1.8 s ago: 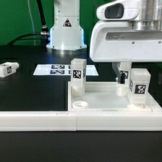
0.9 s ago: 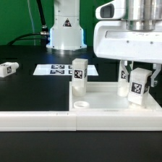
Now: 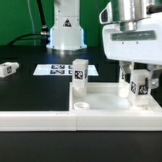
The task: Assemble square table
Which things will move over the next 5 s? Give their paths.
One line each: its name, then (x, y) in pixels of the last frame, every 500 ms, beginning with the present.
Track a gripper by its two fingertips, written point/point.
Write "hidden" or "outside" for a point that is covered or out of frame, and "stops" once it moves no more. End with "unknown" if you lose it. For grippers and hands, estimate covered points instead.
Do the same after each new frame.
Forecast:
robot gripper: (127, 80)/(151, 88) (123, 83)/(161, 86) (131, 83)/(159, 86) (130, 83)/(152, 87) (134, 81)/(146, 88) (130, 80)/(154, 88) (124, 82)/(160, 87) (123, 83)/(155, 85) (124, 83)/(150, 85) (128, 82)/(146, 88) (129, 82)/(144, 89)

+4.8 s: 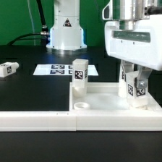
white table leg: (137, 90) (138, 90) (139, 90) (140, 90) (140, 90) (140, 90) (139, 90) (140, 91) (140, 91) (139, 91) (141, 91)
robot gripper: (130, 82)/(141, 89) (128, 82)/(148, 89) (126, 82)/(156, 89) (123, 83)/(161, 89) (124, 84)/(156, 89) (129, 84)/(148, 90) (131, 82)/(149, 90) (136, 80)/(157, 90) (135, 82)/(161, 90) (126, 87)/(161, 91) (129, 89)/(155, 92)

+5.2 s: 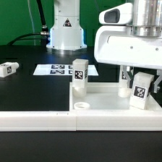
white table leg: (141, 91) (139, 92) (139, 92) (140, 92) (139, 92) (139, 92) (138, 92) (138, 92) stops
robot gripper: (131, 88)/(153, 93) (134, 87)/(148, 94) (137, 87)/(145, 96) (129, 88)/(154, 95) (124, 88)/(157, 94) (124, 88)/(151, 94) (125, 89)/(145, 94) (127, 87)/(139, 93) (131, 84)/(134, 92) (135, 82)/(129, 91) (133, 82)/(127, 93)

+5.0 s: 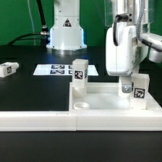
robot gripper: (133, 82)/(127, 93) (112, 75)/(108, 82) (104, 68)/(100, 74) (100, 65)/(96, 70) (78, 55)/(79, 57) (61, 50)/(72, 50) (24, 53)/(48, 53) (10, 55)/(39, 56) (2, 57)/(26, 59) (0, 57)/(18, 58) (0, 65)/(7, 65)

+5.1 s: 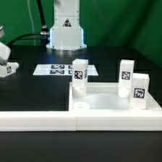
white table leg: (8, 69) (8, 69) (7, 69) (7, 69) (9, 69) (18, 58) (22, 45) (25, 36) (38, 44) (42, 51) (70, 59)
robot gripper: (0, 67)/(5, 67) (0, 71)/(12, 71) (0, 71)/(11, 72) (1, 71)/(11, 72) (2, 71)/(14, 72) (11, 60)/(23, 60) (14, 46)/(27, 47) (16, 36)/(31, 38) (26, 42)/(48, 42) (29, 45)/(53, 46) (58, 53)/(81, 54)

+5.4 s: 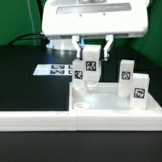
white table leg: (92, 66) (86, 69) (82, 75) (81, 83) (82, 87) (82, 86) (81, 86) (81, 86) (81, 86) (82, 86) (83, 87)
robot gripper: (81, 60)/(103, 60) (75, 63)/(98, 63) (70, 68)/(94, 69) (70, 77)/(93, 78) (71, 81)/(96, 82) (68, 81)/(99, 82) (65, 81)/(103, 82) (61, 74)/(100, 74) (61, 68)/(100, 64) (68, 70)/(109, 67) (68, 74)/(109, 73)

